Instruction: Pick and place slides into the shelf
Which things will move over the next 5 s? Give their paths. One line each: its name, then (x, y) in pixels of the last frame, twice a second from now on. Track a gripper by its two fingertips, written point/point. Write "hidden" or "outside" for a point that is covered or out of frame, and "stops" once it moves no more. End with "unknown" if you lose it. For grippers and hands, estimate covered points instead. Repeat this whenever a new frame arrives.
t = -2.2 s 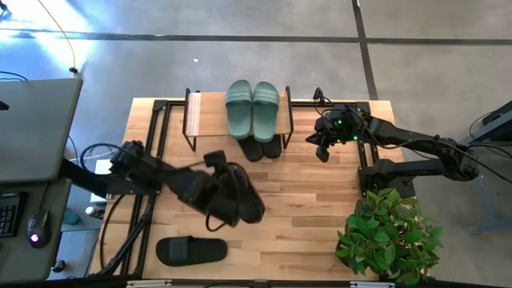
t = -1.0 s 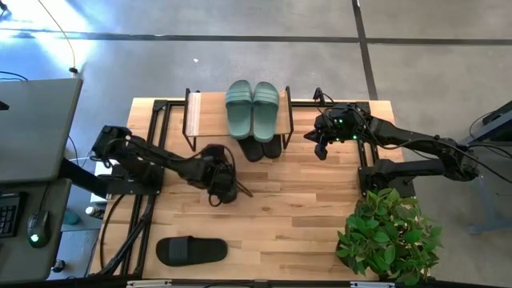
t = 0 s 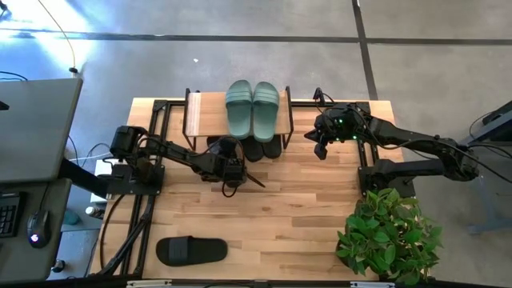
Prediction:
black slide sandal: (223, 158) (224, 159) (224, 160) (225, 161) (225, 161) (225, 161) (227, 159) (231, 157) (230, 153) (231, 150) (231, 149)
robot's left gripper: (231, 150)/(231, 150) (232, 149)/(231, 152) (232, 147)/(231, 153) (236, 153)/(235, 161) (218, 165)/(219, 167) (211, 178)/(212, 178) (217, 171)/(217, 171) (221, 165)/(221, 165) (218, 154)/(218, 154) (217, 148)/(217, 148) (222, 147)/(222, 147)

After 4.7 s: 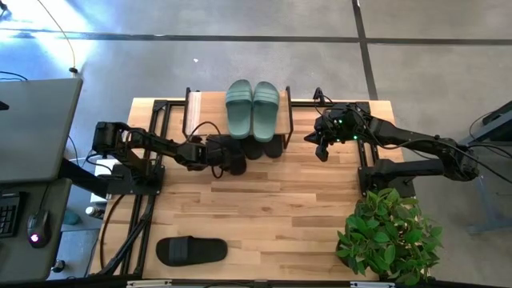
black slide sandal: (231, 149) (231, 149) (232, 149) (232, 149) (232, 148) (230, 140) (229, 135) stops
robot's left gripper: (219, 147)/(219, 147) (220, 149)/(220, 149) (222, 155)/(222, 155) (242, 182)/(242, 182) (241, 182)/(241, 182) (237, 167)/(237, 167) (237, 168)/(237, 168) (254, 185)/(254, 185) (249, 186)/(249, 186) (219, 219)/(219, 219) (177, 231)/(177, 231)

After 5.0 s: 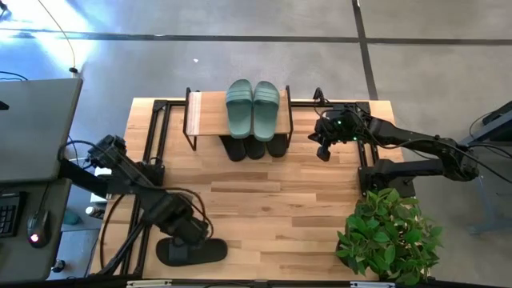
black slide sandal: (191, 251) (191, 251) (191, 251) (191, 251) (191, 251) (209, 248) (227, 245) (238, 239) (225, 217) (211, 195) (204, 178)
robot's left gripper: (177, 231)/(177, 231) (196, 243)/(196, 243) (191, 242)/(191, 242) (180, 247)/(192, 249) (179, 251)/(191, 253) (177, 246)/(182, 247) (188, 243)/(188, 243) (238, 225)/(238, 225) (245, 190)/(245, 190) (212, 167)/(212, 168) (203, 165)/(203, 165)

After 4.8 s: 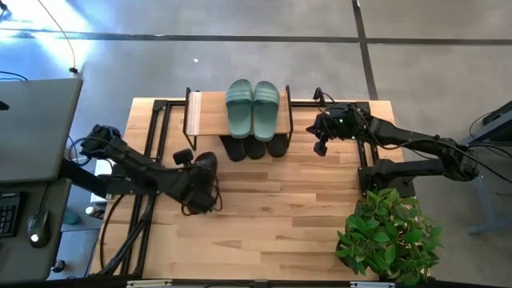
black slide sandal: (203, 182) (206, 172) (209, 161) (210, 155) (210, 153) (211, 153) (213, 155) (213, 157) (212, 160) (213, 164) (213, 165)
robot's left gripper: (201, 168)/(201, 168) (211, 159)/(211, 159) (209, 145)/(209, 145) (208, 142)/(208, 142) (208, 139)/(209, 140) (208, 138)/(209, 143) (210, 142)/(212, 149) (210, 147)/(212, 153) (210, 149)/(212, 156) (211, 152)/(213, 158) (211, 153)/(213, 160)

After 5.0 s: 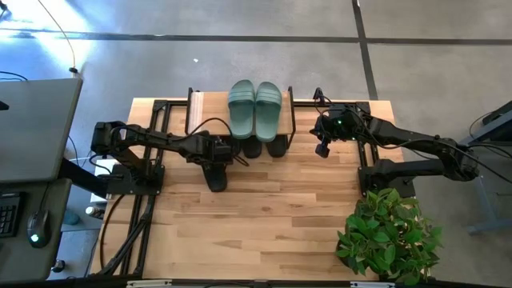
black slide sandal: (213, 165) (213, 165) (213, 165) (212, 163) (210, 160) (208, 152) (207, 144) (207, 138) (206, 134) stops
robot's left gripper: (211, 153)/(213, 160) (212, 158)/(214, 165) (224, 195)/(224, 202) (231, 205)/(231, 207) (224, 196)/(225, 196) (217, 179)/(217, 179) (211, 164)/(211, 164) (210, 155)/(210, 155) (217, 161)/(217, 161) (223, 160)/(223, 160) (244, 151)/(244, 151)
robot's right gripper: (309, 132)/(309, 132) (309, 132)/(309, 132) (309, 133)/(309, 133) (310, 134)/(310, 134) (310, 135)/(310, 135) (310, 135)/(310, 135) (309, 137)/(309, 137) (309, 137)/(309, 137) (309, 137)/(309, 137) (309, 137)/(309, 137) (305, 147)/(305, 147)

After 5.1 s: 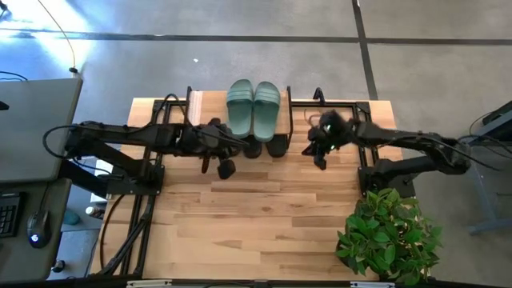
robot's left gripper: (243, 149)/(243, 149) (243, 151)/(243, 151) (243, 151)/(243, 151) (243, 151)/(243, 151) (243, 151)/(243, 151) (237, 131)/(237, 131) (221, 91)/(221, 91) (229, 98)/(229, 98) (230, 102)/(230, 102) stops
robot's right gripper: (302, 152)/(302, 152) (296, 158)/(296, 158) (287, 158)/(287, 158) (282, 156)/(282, 156) (282, 156)/(282, 156) (285, 163)/(285, 163) (291, 153)/(291, 153) (293, 156)/(293, 156) stops

